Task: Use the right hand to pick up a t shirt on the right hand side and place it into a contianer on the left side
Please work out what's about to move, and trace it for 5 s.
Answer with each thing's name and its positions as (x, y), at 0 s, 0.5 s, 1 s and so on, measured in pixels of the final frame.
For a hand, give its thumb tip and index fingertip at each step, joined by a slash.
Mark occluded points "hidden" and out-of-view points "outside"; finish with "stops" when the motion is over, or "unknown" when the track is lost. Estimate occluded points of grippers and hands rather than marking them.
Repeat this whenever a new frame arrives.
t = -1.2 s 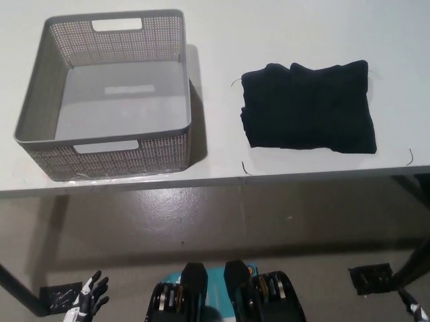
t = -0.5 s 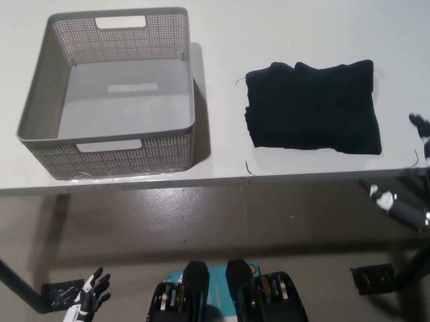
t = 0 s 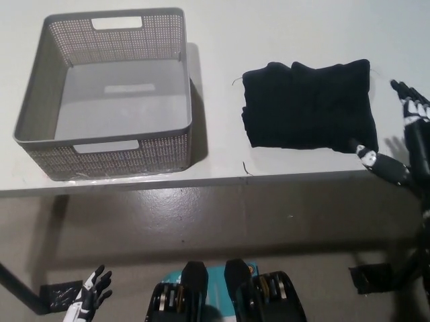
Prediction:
black t-shirt: (308, 107) (308, 107) (308, 107) (308, 107) (307, 107) (306, 106) (300, 106) (298, 110) (293, 81) (275, 3) (151, 39)
left robot hand: (103, 266)/(111, 272) (107, 264)/(114, 270) (110, 263)/(118, 270) (112, 260)/(120, 266) (113, 257)/(121, 264) (112, 257)/(120, 264) (112, 256)/(120, 263) (114, 256)/(122, 263) (119, 256)/(126, 263) (125, 257)/(132, 264) (136, 253)/(142, 260)
right robot hand: (351, 142)/(392, 82) (320, 140)/(356, 80) (297, 151)/(328, 93) (292, 159)/(320, 103) (289, 161)/(316, 106) (283, 159)/(313, 107) (287, 144)/(308, 108) (306, 132)/(311, 109) (306, 93)/(315, 77) (296, 0)/(309, 0) (173, 0)/(185, 0)

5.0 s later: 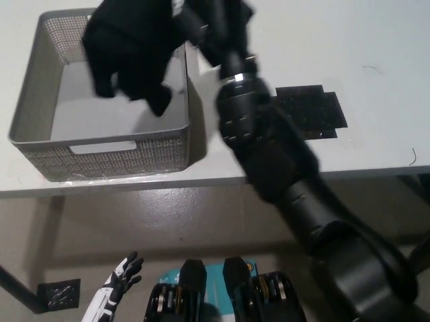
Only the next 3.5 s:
black t-shirt: (151, 39) (91, 67) (113, 102) stops
left robot hand: (136, 253)/(142, 260) (150, 252)/(157, 259) (163, 255)/(169, 262) (162, 252)/(169, 259) (161, 253)/(167, 259) (157, 254)/(163, 261) (140, 253)/(146, 261) (131, 259)/(138, 266)
right robot hand: (173, 0)/(185, 0) (105, 23)/(109, 7) (87, 78)/(95, 34) (83, 96)/(93, 37) (103, 66)/(120, 10) (181, 88)/(196, 5) (287, 249)/(305, 176) (354, 301)/(396, 301)

